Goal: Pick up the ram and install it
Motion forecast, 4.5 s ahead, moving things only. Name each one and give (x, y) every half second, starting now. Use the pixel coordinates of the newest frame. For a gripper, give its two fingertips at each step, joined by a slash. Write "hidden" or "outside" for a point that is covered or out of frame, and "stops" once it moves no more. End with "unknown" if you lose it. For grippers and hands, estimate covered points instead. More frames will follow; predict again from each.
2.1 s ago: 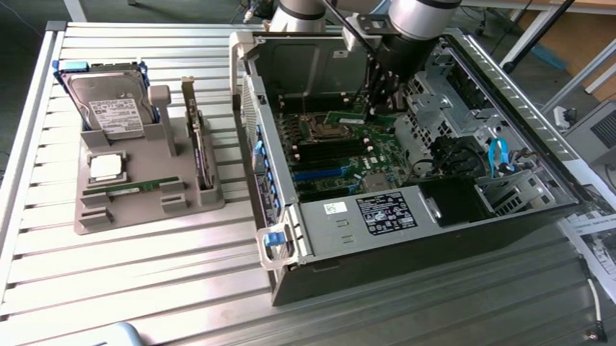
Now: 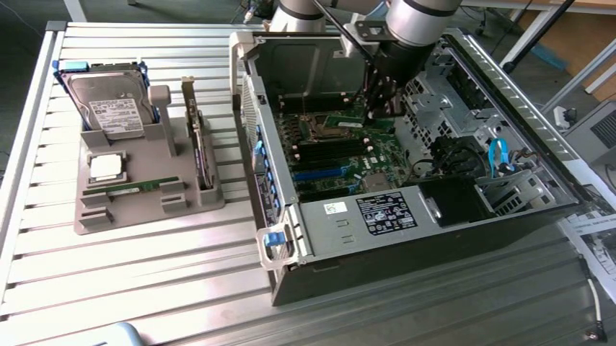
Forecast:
green RAM stick: (358, 123) (358, 124) (358, 125) (357, 126) (356, 126) (353, 127) (351, 128) (349, 129) stops
black robot gripper: (368, 124)/(370, 120) (367, 125)/(369, 122) (367, 126)/(369, 122) (367, 127)/(369, 123) (365, 127)/(367, 123) (361, 128)/(363, 124) (358, 129)/(359, 125) (355, 130)/(357, 126) (353, 132)/(355, 128) (353, 135)/(354, 131)

